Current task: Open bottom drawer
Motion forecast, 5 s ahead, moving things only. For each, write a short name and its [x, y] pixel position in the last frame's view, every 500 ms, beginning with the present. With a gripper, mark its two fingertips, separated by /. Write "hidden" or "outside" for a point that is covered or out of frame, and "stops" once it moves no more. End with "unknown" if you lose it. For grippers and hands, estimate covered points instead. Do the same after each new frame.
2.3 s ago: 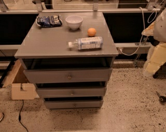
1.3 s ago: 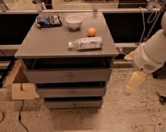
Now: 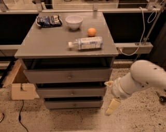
robot gripper with yellow fingers: [105, 84]/[107, 114] [98, 92]/[101, 120] [95, 95]/[98, 123] [95, 97]/[98, 124] [95, 100]/[99, 126] [96, 106]/[100, 130] [94, 109]/[98, 131] [93, 107]/[97, 129] [91, 104]/[95, 125] [90, 101]/[93, 121] [88, 98]/[91, 118]

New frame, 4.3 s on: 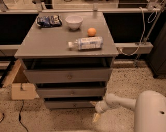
gray drawer with round knob: [74, 103] [74, 103] [74, 103] [74, 103] [74, 104] [74, 107] [74, 108] [74, 108] [74, 108] [74, 109] [74, 112]
robot gripper with yellow fingers: [90, 102]/[94, 122] [89, 99]/[92, 119] [89, 97]/[90, 117] [89, 97]/[89, 114] [89, 100]/[88, 109] [89, 105]/[89, 112] [91, 104]/[91, 117] [92, 102]/[92, 122] [91, 105]/[92, 124] [90, 109]/[91, 127] [90, 115]/[91, 128]

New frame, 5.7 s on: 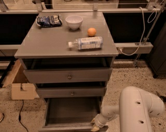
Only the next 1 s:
robot gripper with yellow fingers: [91, 123]/[91, 130] [92, 121]/[92, 129] [95, 117]/[95, 130]

